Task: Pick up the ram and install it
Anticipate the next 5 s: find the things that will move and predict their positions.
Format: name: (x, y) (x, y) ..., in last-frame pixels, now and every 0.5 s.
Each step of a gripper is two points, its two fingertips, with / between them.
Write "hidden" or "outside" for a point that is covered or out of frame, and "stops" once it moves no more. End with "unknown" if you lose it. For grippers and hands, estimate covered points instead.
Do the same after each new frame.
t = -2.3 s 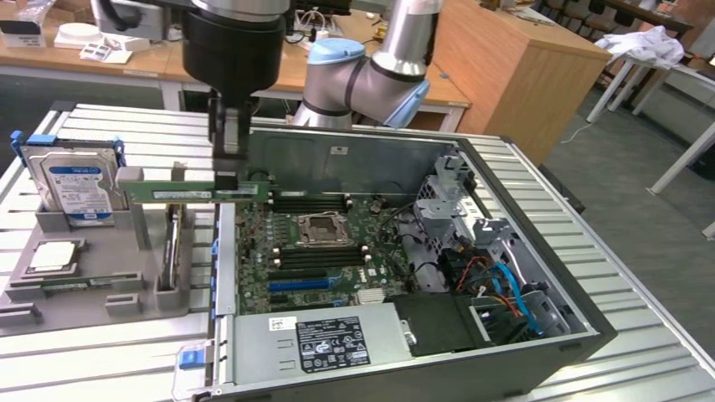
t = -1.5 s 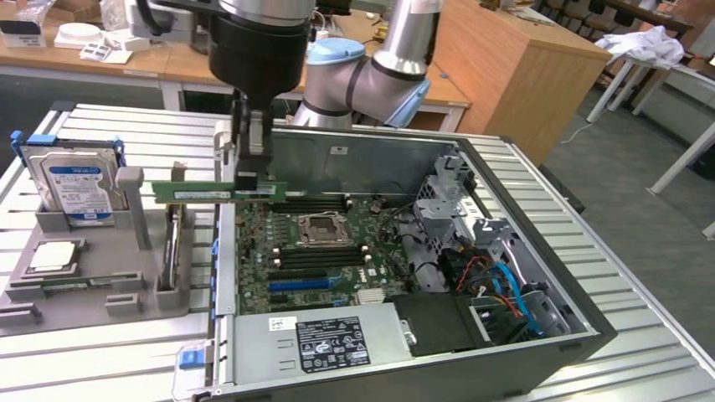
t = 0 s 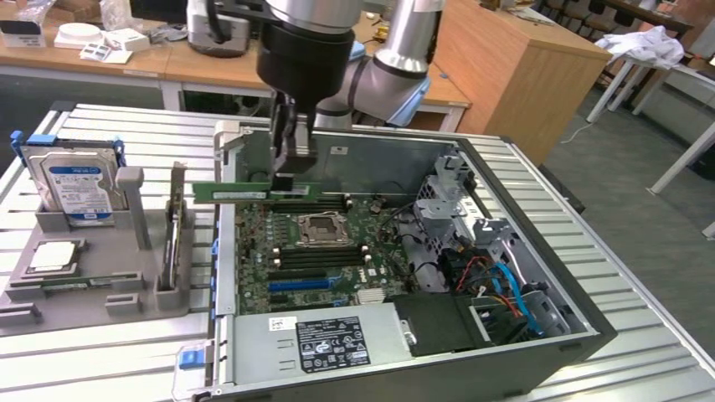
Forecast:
green RAM stick: (256, 193) (268, 193) (280, 193) (291, 193) (301, 193) (311, 193) (320, 193) (327, 194) (334, 194) (342, 194) (348, 194)
gripper: (281, 185)/(282, 186) (294, 185)/(294, 187) (306, 186)/(306, 187) (316, 186)/(316, 187) (326, 186)/(326, 187) (336, 186)/(336, 187) (345, 186)/(345, 188) (352, 187)/(352, 188) (358, 187)/(358, 188) (365, 187)/(365, 188) (371, 187)/(371, 188)

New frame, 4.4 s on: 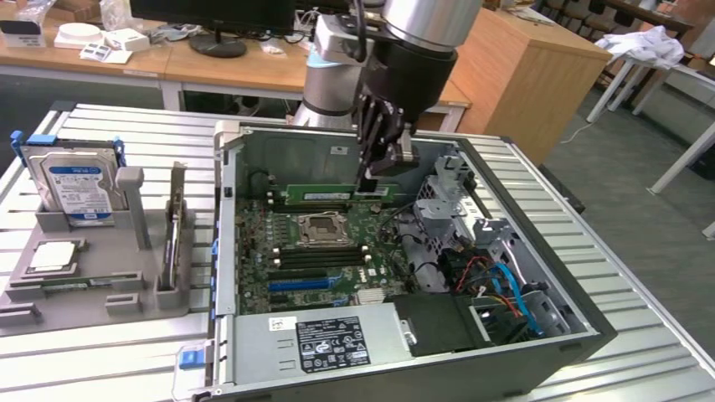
green RAM stick: (341, 194) (347, 194) (350, 194) (350, 194) (350, 193) (349, 191) (349, 188) (348, 185) (347, 182) (345, 178) (344, 174)
gripper: (364, 187)/(364, 188) (370, 187)/(370, 188) (371, 187)/(371, 188) (371, 187)/(372, 188) (371, 187)/(372, 188) (370, 184)/(371, 185) (369, 181)/(369, 182) (368, 179)/(368, 180) (366, 175)/(367, 176) (365, 171)/(365, 172) (363, 168)/(364, 169)

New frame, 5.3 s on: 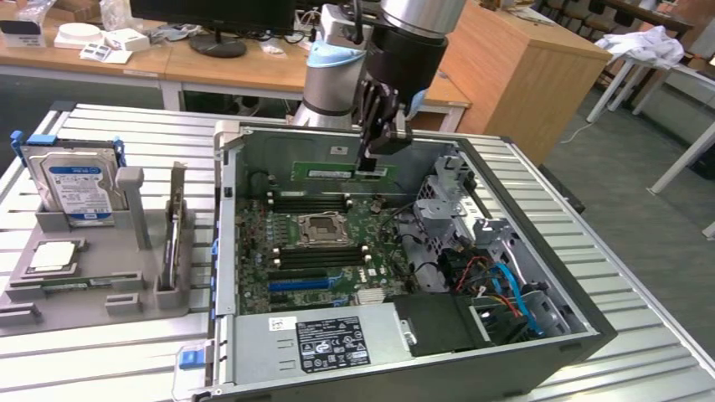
gripper: (362, 166)/(363, 167) (361, 163)/(362, 164) (361, 163)/(361, 163) (361, 163)/(361, 163) (360, 165)/(360, 166) (359, 168)/(360, 169) (359, 171)/(359, 171) (358, 173)/(358, 173) (357, 175)/(358, 176) stops

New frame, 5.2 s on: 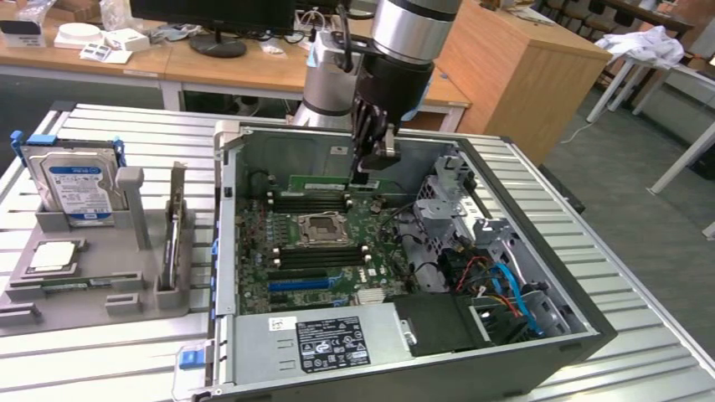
green RAM stick: (337, 184) (337, 186) (337, 189) (336, 191) (336, 193) (335, 195) stops
gripper: (356, 180)/(356, 181) (355, 183)/(356, 184) (355, 185)/(355, 186) (354, 187)/(354, 188) (354, 189)/(354, 190) (353, 191)/(353, 192) stops

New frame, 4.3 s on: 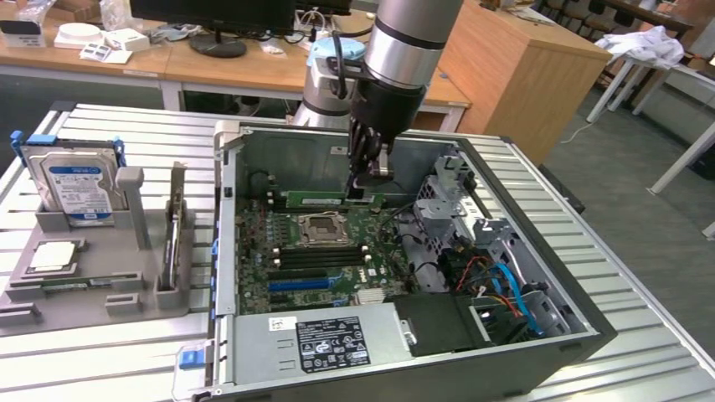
green RAM stick: (334, 200) (334, 200) (334, 201) (334, 202) (334, 205) (334, 211) (334, 214) (334, 217) (334, 221) stops
gripper: (352, 195)/(352, 196) (352, 196)/(352, 197) (353, 197)/(353, 198) (353, 198)/(353, 199) (353, 201)/(353, 202) (351, 207)/(352, 208) (351, 211)/(351, 211) (350, 213)/(350, 214) (349, 216)/(350, 217) (349, 219)/(349, 220) (348, 222)/(348, 223)

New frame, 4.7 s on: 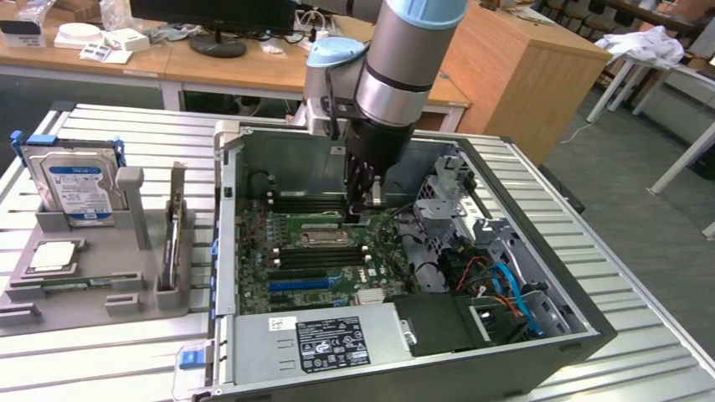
green RAM stick: (333, 224) (332, 227) (332, 230) (331, 232) (331, 235) stops
gripper: (349, 220)/(349, 221) (348, 223)/(348, 224) (347, 226)/(347, 227) (347, 228)/(347, 229) (346, 230)/(346, 231) stops

